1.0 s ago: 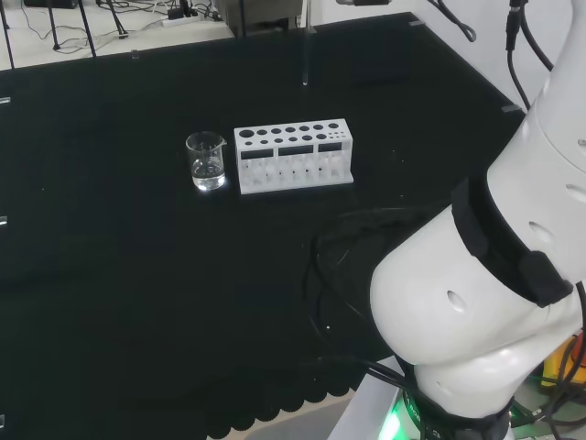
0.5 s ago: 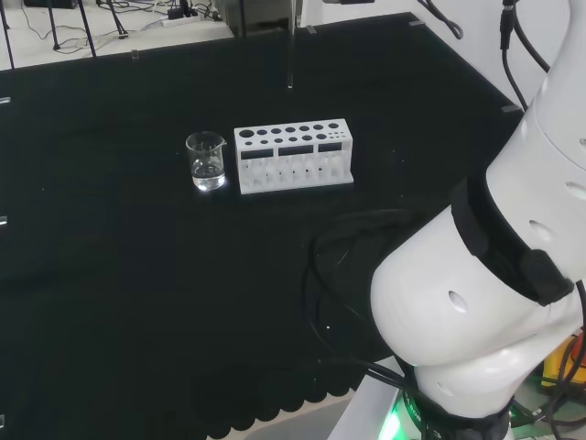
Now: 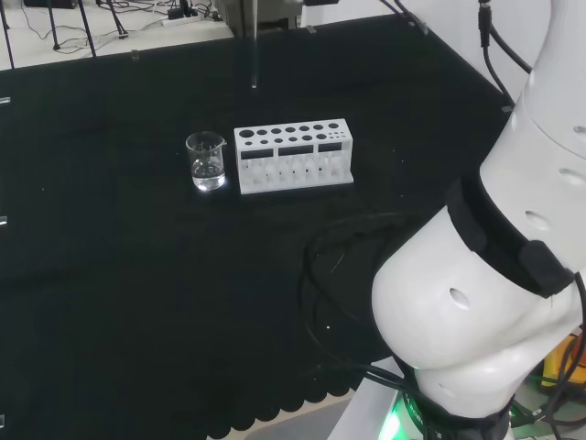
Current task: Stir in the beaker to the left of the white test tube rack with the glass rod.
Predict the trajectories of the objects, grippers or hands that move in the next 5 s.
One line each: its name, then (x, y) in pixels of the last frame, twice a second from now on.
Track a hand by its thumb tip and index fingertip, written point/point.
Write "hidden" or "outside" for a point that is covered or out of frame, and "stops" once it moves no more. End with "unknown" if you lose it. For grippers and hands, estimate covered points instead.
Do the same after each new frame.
glass rod: (255, 25) (222, 47) (207, 54) (199, 75) (200, 97) (195, 114) (196, 117) (196, 120) (198, 122) (204, 120) (211, 118)
five-fingered robot hand: outside (225, 9)/(217, 10) (208, 17)/(200, 17) (199, 33)/(190, 34) (199, 58)/(190, 58) (194, 76)/(186, 76) (195, 80)/(187, 80) (195, 83)/(187, 83) (197, 86)/(189, 86) (204, 83)/(196, 83) (211, 81)/(202, 81)

